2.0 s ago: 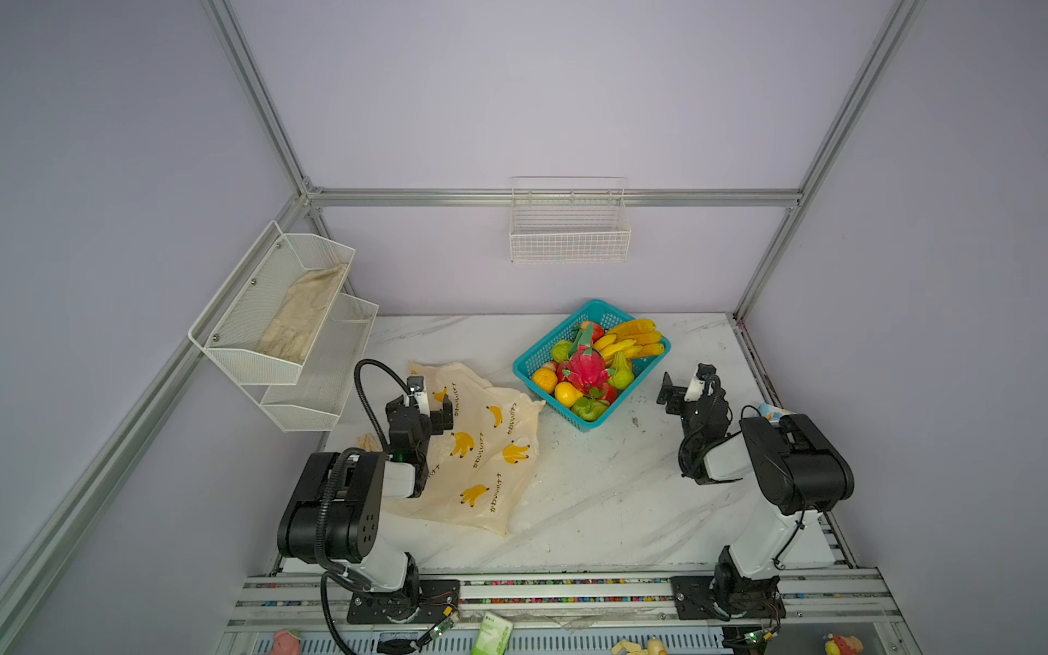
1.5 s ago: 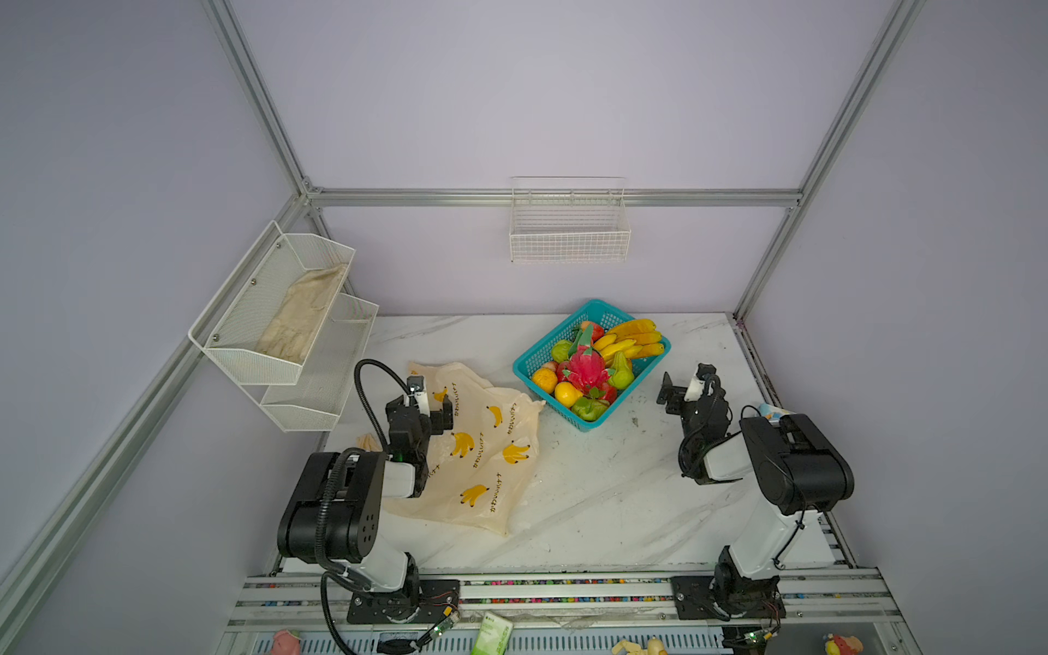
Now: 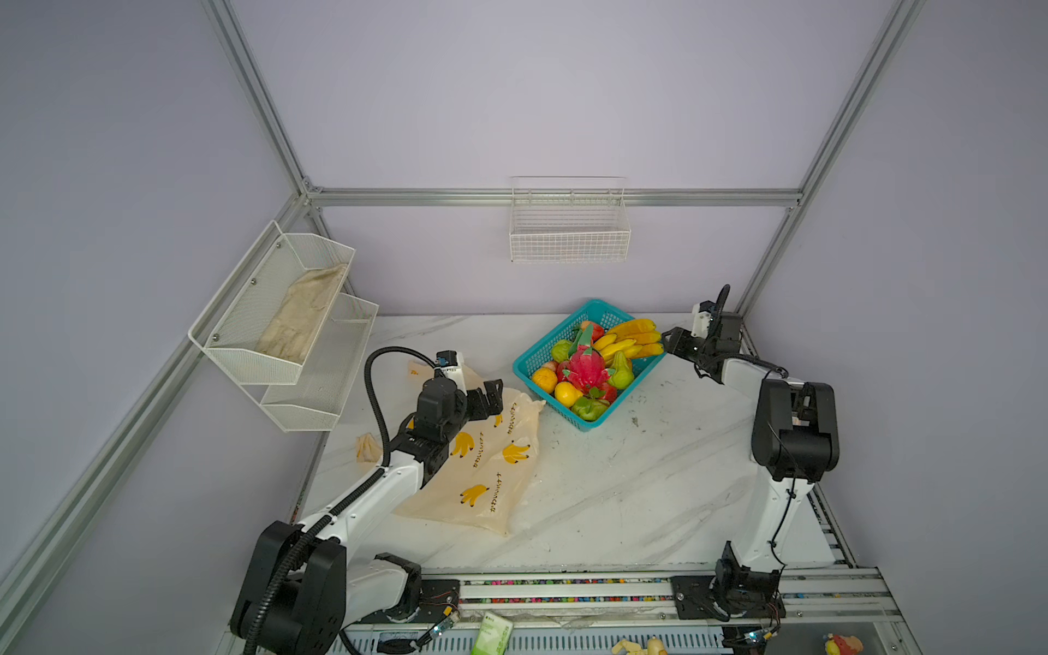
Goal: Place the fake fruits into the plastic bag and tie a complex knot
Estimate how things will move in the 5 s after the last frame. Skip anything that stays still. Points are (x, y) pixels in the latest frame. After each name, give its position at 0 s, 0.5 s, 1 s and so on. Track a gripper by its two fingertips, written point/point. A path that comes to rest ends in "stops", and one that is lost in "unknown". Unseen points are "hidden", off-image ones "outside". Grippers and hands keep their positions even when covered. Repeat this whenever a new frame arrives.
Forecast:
beige banana-print plastic bag: (458, 449) (458, 449) (458, 449) (458, 449) (458, 449) (462, 449) (477, 449) (487, 449) (498, 449) (510, 434) (472, 366)
teal plastic basket: (591, 364) (599, 361) (608, 358) (638, 352) stops
pink dragon fruit: (585, 362) (592, 358) (599, 354) (625, 350) stops
yellow banana bunch: (630, 341) (639, 339) (648, 338) (678, 344) stops
orange fruit: (544, 380) (551, 374) (559, 368) (585, 352) stops
yellow lemon: (567, 393) (573, 388) (578, 383) (599, 370) stops
green pear: (621, 373) (627, 371) (634, 369) (658, 366) stops
round green fruit: (562, 350) (571, 347) (580, 343) (611, 333) stops
red apple: (594, 334) (604, 331) (614, 328) (647, 324) stops
robot's left gripper: (464, 387)/(501, 383) (464, 387)/(501, 383) (463, 390)/(501, 387) (439, 399)/(478, 390) (401, 416)/(439, 402) (410, 422)/(441, 415) (446, 411)/(449, 410) (448, 400)/(461, 399) (463, 420)/(476, 419) (480, 402)/(481, 402) (470, 326)/(471, 326)
robot's right gripper: (662, 335)/(677, 341) (656, 336)/(666, 339) (672, 338)/(677, 340) (720, 342)/(737, 353) (687, 322)/(709, 331) (665, 324)/(687, 331) stops

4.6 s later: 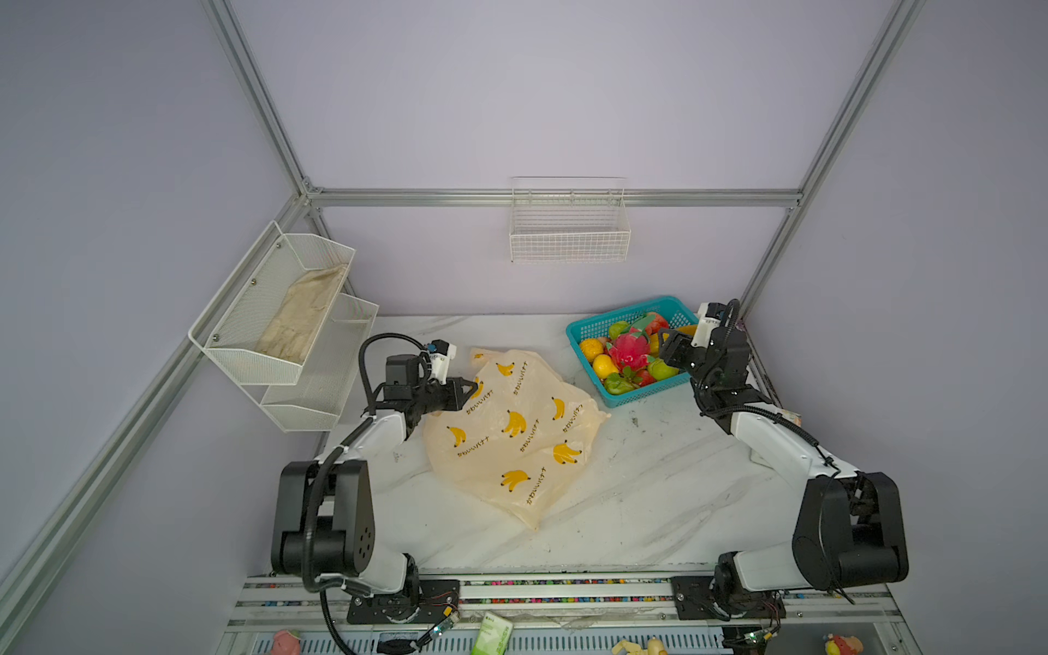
beige banana-print plastic bag: (513, 431) (462, 350) (518, 364) (529, 377) (508, 393) (501, 386) (506, 386) (510, 389) (507, 396) (511, 403) (502, 401)
robot's left gripper: (477, 386)/(477, 386) (485, 317)/(485, 317) (544, 374)/(545, 375) (545, 386)/(545, 387) (525, 379)/(526, 380) (530, 383)/(530, 384) (533, 384)/(534, 384) (539, 378)/(548, 393) (546, 357)/(565, 389) (503, 348)/(535, 373) (507, 356)/(541, 377)
robot's right gripper: (659, 330)/(680, 336) (664, 323)/(685, 328) (665, 323)/(686, 328) (651, 326)/(671, 328) (624, 361)/(646, 355) (612, 408)/(637, 398) (583, 398)/(601, 390) (591, 373)/(592, 372) (585, 371)/(586, 371) stops

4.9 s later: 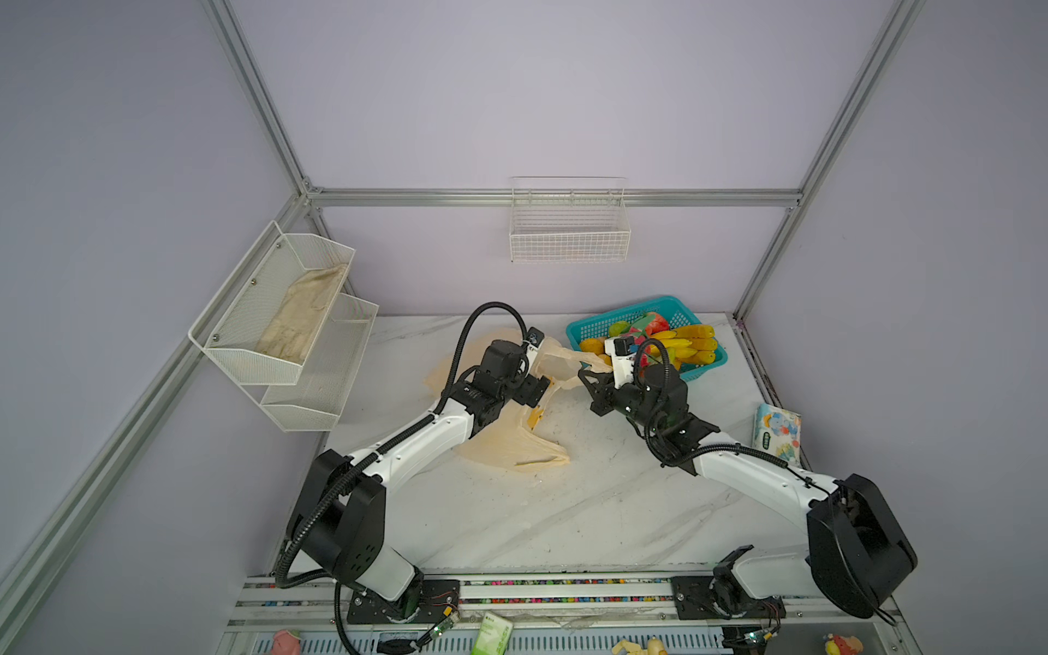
robot's left gripper: (508, 355)/(543, 378) (504, 360)/(520, 368) (509, 377)/(510, 377) (506, 365)/(506, 365) (507, 361)/(507, 361) (508, 350)/(508, 349) (508, 355)/(509, 355) (497, 353)/(498, 352) (482, 349)/(483, 349) (492, 357)/(492, 357) (489, 374)/(492, 373)
robot's right gripper: (580, 372)/(581, 372) (583, 368)/(584, 367) (583, 345)/(589, 344) (584, 390)/(612, 379) (577, 408)/(596, 402) (542, 415)/(556, 406) (535, 398)/(548, 390) (566, 387)/(567, 387) (561, 396)/(570, 393) (533, 408)/(556, 384) (537, 370)/(538, 369)

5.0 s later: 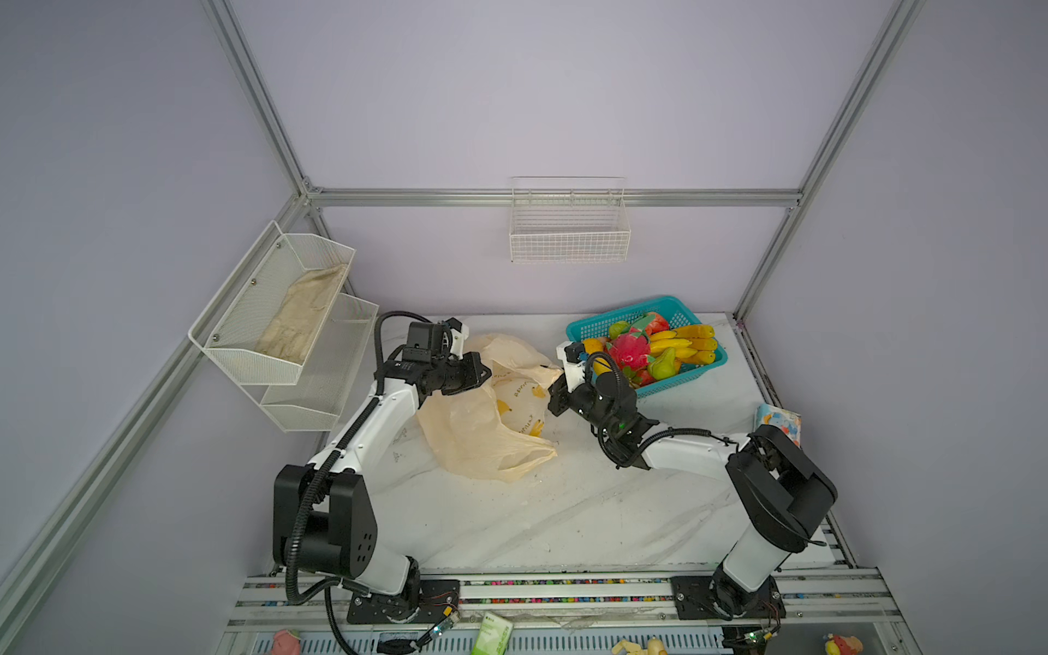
beige banana-print plastic bag: (485, 411) (491, 413) (488, 411) (485, 409) (485, 409) (501, 408) (499, 390) (499, 380) stops
robot's left gripper: (489, 374)/(492, 373) (487, 375)/(509, 376) (487, 395)/(517, 395) (496, 393)/(520, 393) (502, 396)/(504, 396) (503, 390)/(503, 390) (507, 375)/(507, 374) (501, 360)/(502, 360) stops
robot's right gripper: (537, 370)/(538, 369) (539, 372)/(540, 372) (539, 370)/(539, 370) (537, 367)/(538, 367) (540, 367)/(541, 367) (552, 340)/(553, 340) (555, 347)/(567, 344) (566, 362)/(598, 353) (639, 336)/(675, 339) (630, 336)/(663, 342) (615, 337)/(644, 346)

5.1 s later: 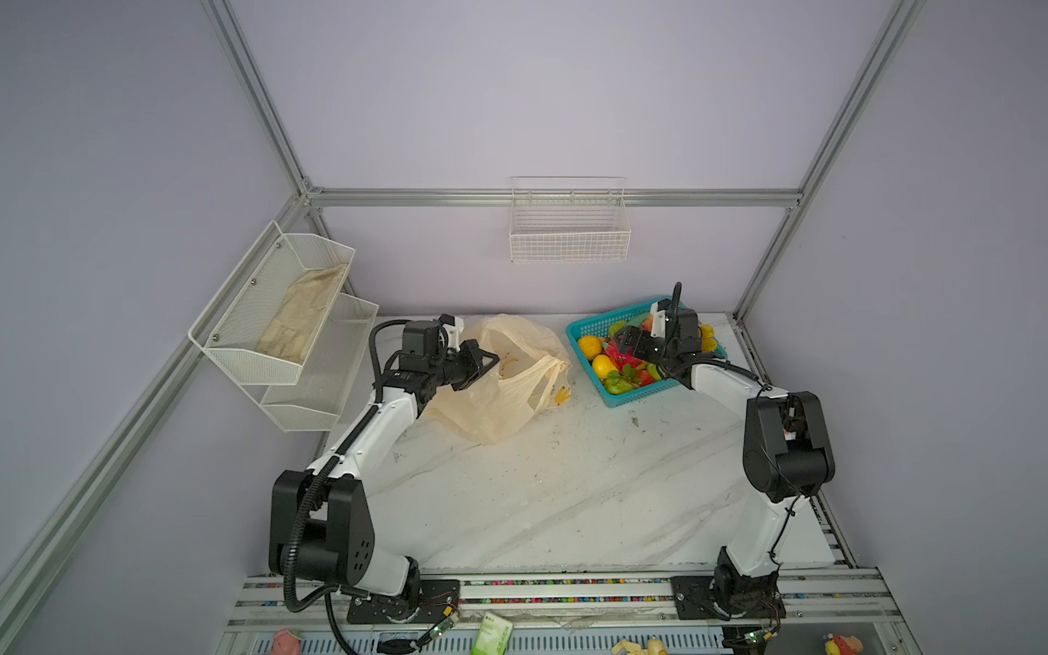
pink dragon fruit: (627, 349) (627, 350) (627, 350) (628, 351) (630, 355) (632, 357) (633, 356) (634, 355) (637, 354) (652, 349) (638, 379)
robot's right gripper: (614, 336)/(642, 345) (614, 334)/(641, 344) (610, 335)/(640, 345) (615, 335)/(643, 344) (628, 329)/(643, 334) (623, 332)/(656, 342) (638, 314)/(661, 324) (634, 316)/(650, 325) (639, 312)/(640, 312) (653, 288)/(654, 289) (619, 323)/(620, 323)

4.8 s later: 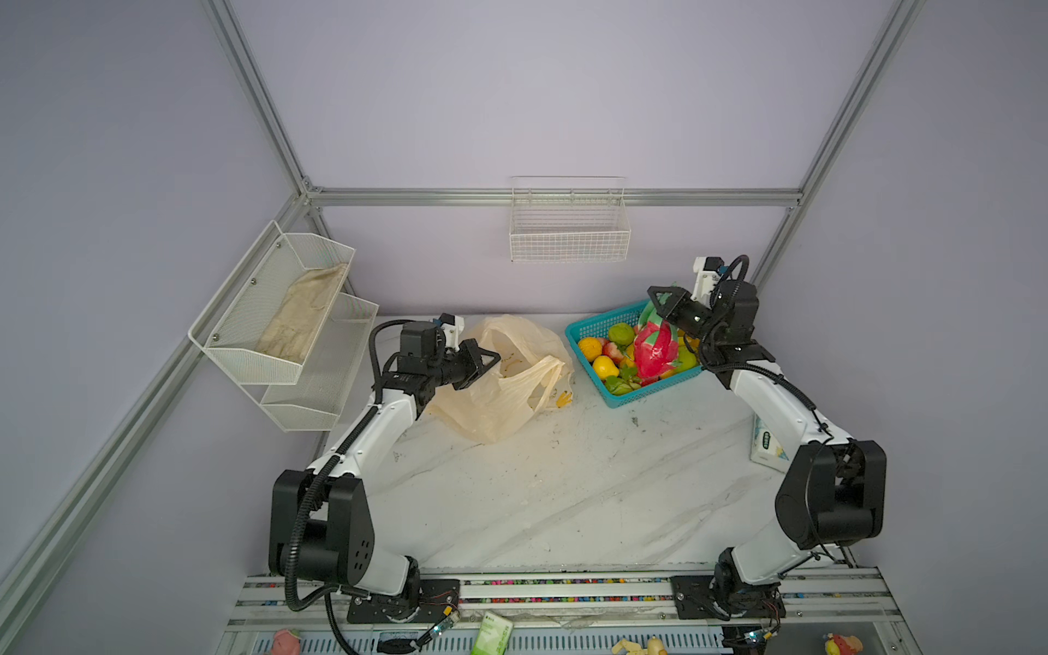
beige banana-print plastic bag: (499, 378) (501, 378) (502, 378) (505, 382) (509, 389) (514, 394) (518, 396) (521, 400) (519, 403) stops
pink dragon fruit: (653, 346) (621, 418) (593, 426) (580, 397) (568, 383) (559, 378) (562, 378) (557, 385) (550, 395) (545, 401) (545, 404)
robot's left gripper: (499, 357)/(500, 357) (500, 356)/(500, 355) (501, 356)/(501, 356) (507, 362)/(508, 361) (512, 369)/(513, 369) (526, 375)/(527, 375) (534, 362)/(535, 362) (546, 361)/(546, 361) (546, 368)/(546, 367) (537, 370)/(538, 370) (527, 369)/(527, 368)
robot's right gripper: (648, 290)/(649, 290) (590, 370)/(591, 370) (558, 387)/(559, 386) (554, 348)/(554, 347) (553, 325)/(554, 324) (540, 328)/(541, 327) (560, 333)/(562, 333) (568, 335)/(569, 335) (561, 351)/(562, 353) (553, 356)/(561, 360) (577, 377)/(587, 378)

